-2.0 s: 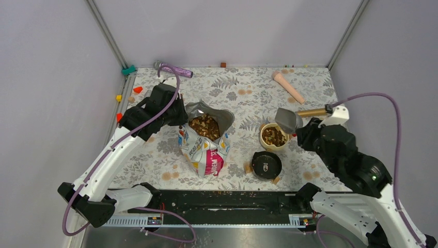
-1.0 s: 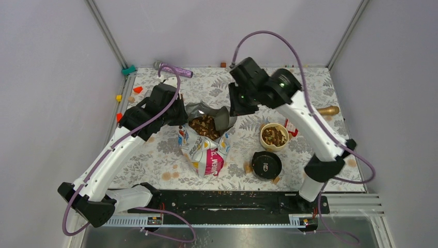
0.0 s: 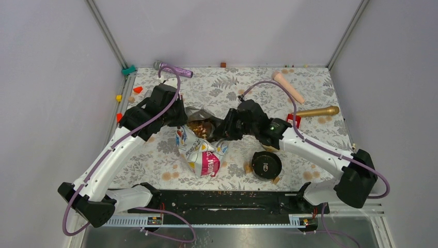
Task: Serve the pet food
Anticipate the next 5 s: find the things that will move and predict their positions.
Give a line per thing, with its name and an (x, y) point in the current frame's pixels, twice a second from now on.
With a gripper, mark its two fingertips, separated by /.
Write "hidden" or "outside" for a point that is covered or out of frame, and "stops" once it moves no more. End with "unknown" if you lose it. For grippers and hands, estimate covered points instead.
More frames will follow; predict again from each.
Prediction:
metal scoop: (207, 129) (205, 126) (211, 126) (213, 125) (213, 124) (215, 124) (216, 125) (219, 123) (227, 125) (221, 118) (220, 117)
robot's right gripper: (214, 132)/(217, 134) (221, 130)/(223, 132) (232, 132)/(234, 134) (233, 132)/(234, 134) (235, 132)/(235, 134) (234, 133)/(235, 135) (236, 134)/(236, 136) (240, 133)/(240, 135) (247, 136)/(247, 137) (241, 129)/(240, 131) (242, 128)/(241, 130)

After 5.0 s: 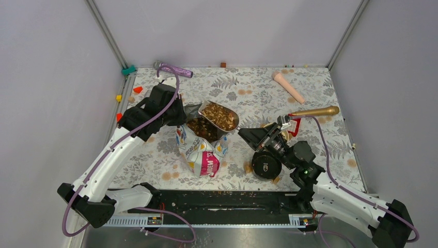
metal scoop: (220, 117) (227, 122) (252, 132) (270, 148) (280, 157) (278, 161) (276, 166) (275, 167) (273, 166) stops
robot's right gripper: (240, 129)/(239, 131) (246, 134)/(246, 136) (273, 145)/(273, 147) (286, 159)/(287, 161) (296, 168)/(298, 171) (294, 173)/(297, 176) (291, 175)/(294, 177) (289, 173)/(292, 175) (289, 172)/(293, 174) (289, 172)/(293, 173) (284, 168)/(288, 170)

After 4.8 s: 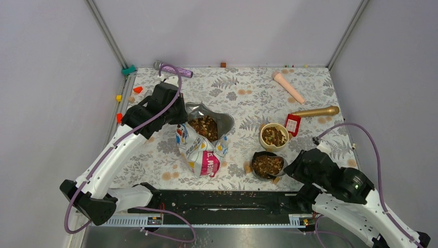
metal scoop: (272, 165) (272, 165) (276, 166) (278, 166) (274, 165) (274, 164) (283, 164) (280, 163) (281, 162) (281, 159) (269, 136)
robot's right gripper: (285, 169)/(289, 171) (285, 169)/(289, 171) (289, 170)/(294, 172) (292, 170)/(297, 172) (288, 169)/(292, 170) (286, 168)/(291, 169) (294, 167)/(299, 168) (289, 165)/(294, 165) (292, 162)/(296, 162) (292, 165)/(297, 165) (285, 142)/(289, 143)

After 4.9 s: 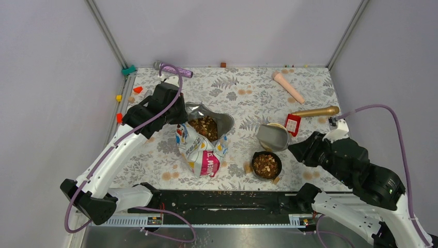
metal scoop: (274, 138) (233, 119) (222, 125) (212, 128) (204, 126) (207, 119) (213, 124) (216, 125) (217, 125) (212, 123) (215, 120)
robot's right gripper: (288, 145)/(292, 146) (246, 120)/(250, 121) (226, 123)/(231, 122) (213, 130)/(217, 130) (215, 130)/(218, 131) (225, 125)/(228, 126) (230, 129)/(233, 130) (232, 130)/(235, 131) (236, 133)/(237, 134) (231, 132)/(232, 133) (235, 131)/(235, 132)

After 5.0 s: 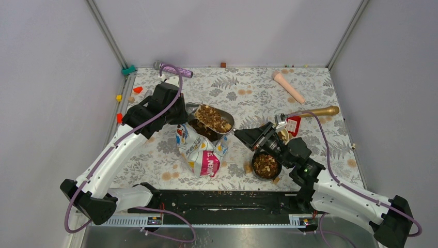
metal scoop: (215, 120) (221, 119) (229, 118) (245, 123) (263, 137) (277, 151) (283, 161) (279, 166) (273, 165) stops
robot's right gripper: (235, 131)/(235, 132) (239, 130)/(238, 132) (248, 131)/(248, 133) (262, 137)/(262, 138) (276, 149)/(277, 151) (290, 160)/(292, 163) (297, 168)/(300, 171) (293, 174)/(296, 177) (287, 172)/(290, 174) stops

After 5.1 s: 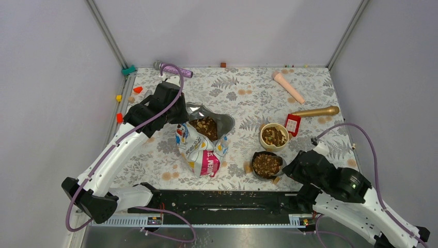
metal scoop: (270, 165) (273, 166) (275, 166) (274, 165) (273, 164) (276, 165) (275, 164) (274, 162) (277, 163) stops
robot's right gripper: (283, 169)/(287, 171) (284, 168)/(288, 170) (289, 169)/(294, 171) (286, 167)/(290, 168) (285, 166)/(289, 167) (290, 168)/(295, 169) (285, 166)/(290, 166) (284, 165)/(289, 166) (292, 167)/(297, 168) (295, 167)/(300, 167) (286, 164)/(291, 164)

